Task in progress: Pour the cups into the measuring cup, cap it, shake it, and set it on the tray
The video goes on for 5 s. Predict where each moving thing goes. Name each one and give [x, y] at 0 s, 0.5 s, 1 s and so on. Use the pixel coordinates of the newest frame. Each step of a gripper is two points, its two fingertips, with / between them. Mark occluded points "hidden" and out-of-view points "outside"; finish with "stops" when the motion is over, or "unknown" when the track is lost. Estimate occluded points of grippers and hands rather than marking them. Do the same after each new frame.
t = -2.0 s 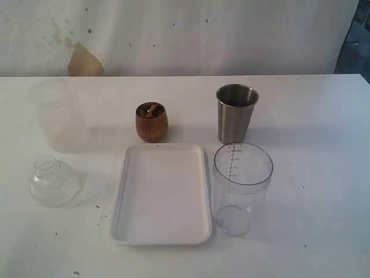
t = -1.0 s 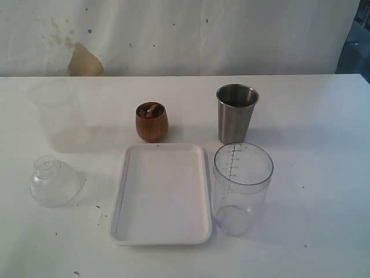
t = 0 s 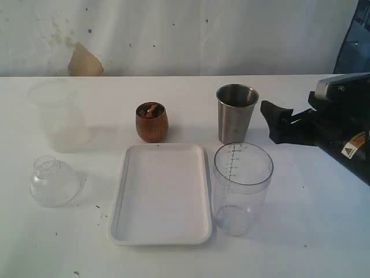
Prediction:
robot's left gripper: outside outside outside outside outside outside outside outside [98, 99]/[131, 121] [132, 109]/[164, 127] [140, 110]/[171, 126]
robot's right gripper: [263, 106]/[307, 97] [244, 117]/[282, 106] [236, 123]/[270, 112] [234, 121]/[268, 108] [252, 98]/[277, 90] [299, 62]/[299, 62] [321, 61]/[321, 61] [322, 63]/[322, 63] [326, 68]/[326, 68] stops

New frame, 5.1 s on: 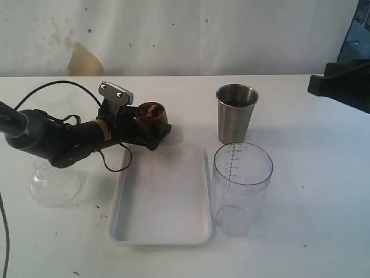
wooden cup: [151, 122] [152, 120] [154, 100] [168, 81] [193, 74] [217, 84] [228, 95] [232, 103] [233, 108] [233, 107] [237, 112]
brown cubes and gold coins: [151, 112] [152, 110] [154, 90] [168, 70] [194, 62] [220, 75] [233, 89] [238, 100] [239, 108] [239, 106] [242, 116]
robot's left gripper: [141, 111]/[171, 127] [146, 108]/[175, 124] [154, 113]/[174, 128] [168, 69]/[189, 84] [211, 77]/[225, 103] [217, 76]/[227, 112] [230, 79]/[236, 121] [238, 86]/[238, 129] [242, 88]/[234, 132] [242, 85]/[233, 129] [251, 88]/[235, 131]

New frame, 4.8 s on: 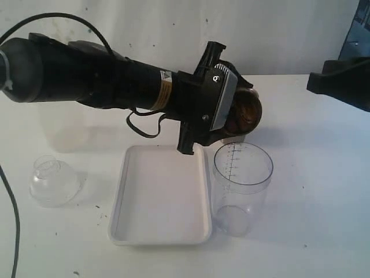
wooden cup: [236, 111] [238, 114] [240, 109] [239, 109] [238, 114] [239, 117] [240, 117] [241, 116] [242, 114] [241, 114] [246, 116]
brown cubes and gold coins: [242, 113] [243, 120] [245, 115] [243, 116] [243, 122] [243, 129] [240, 155] [236, 185] [232, 216] stops
robot's left gripper: [249, 87]/[235, 131] [254, 90]/[234, 130] [256, 82]/[237, 123] [255, 82]/[233, 120] [256, 91]/[234, 128] [258, 93]/[234, 127] [262, 90]/[238, 124] [264, 91]/[237, 122] [265, 89]/[238, 120] [265, 90]/[238, 119] [273, 95]/[243, 119]

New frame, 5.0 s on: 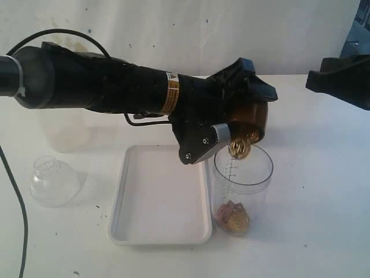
wooden cup: [246, 116] [243, 116] [242, 117] [247, 115] [249, 105] [240, 70] [205, 41] [154, 43] [135, 76] [123, 106] [127, 111]
translucent plastic cup: [59, 115] [59, 115] [59, 115] [59, 115] [59, 115] [59, 115] [59, 115] [58, 115] [56, 115] [52, 115] [51, 115]
robot's left gripper: [273, 95]/[243, 119] [271, 96]/[240, 117] [276, 102]/[244, 114] [279, 97]/[248, 112] [282, 71]/[257, 106] [259, 41]/[262, 91] [212, 38]/[240, 64] [145, 55]/[174, 60] [145, 84]/[171, 92] [123, 107]/[149, 112] [132, 110]/[157, 115]

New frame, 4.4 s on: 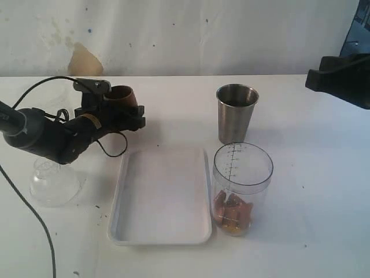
wooden cup: [122, 105] [126, 111] [131, 116] [134, 120] stops
robot's left gripper: [120, 104]/[146, 108] [132, 110]/[157, 115] [131, 111]/[157, 117] [133, 98]/[159, 105] [132, 60]/[143, 63] [86, 11]/[86, 11] outside outside outside outside outside

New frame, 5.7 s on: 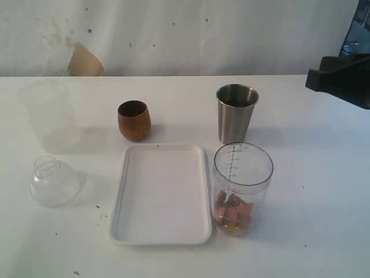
steel cup: [236, 112] [236, 112] [236, 112] [236, 112] [236, 112] [236, 112] [236, 112] [236, 112] [236, 112] [236, 106] [259, 35]
robot's right gripper: [322, 61]/[322, 61] [322, 61]/[322, 61] [320, 59]/[320, 59] [251, 86]/[296, 79] [234, 109]/[273, 95] [227, 127]/[262, 112] [223, 127]/[256, 114] [217, 120]/[249, 107] [212, 113]/[242, 100] [214, 108]/[238, 97] [227, 37]/[254, 18]

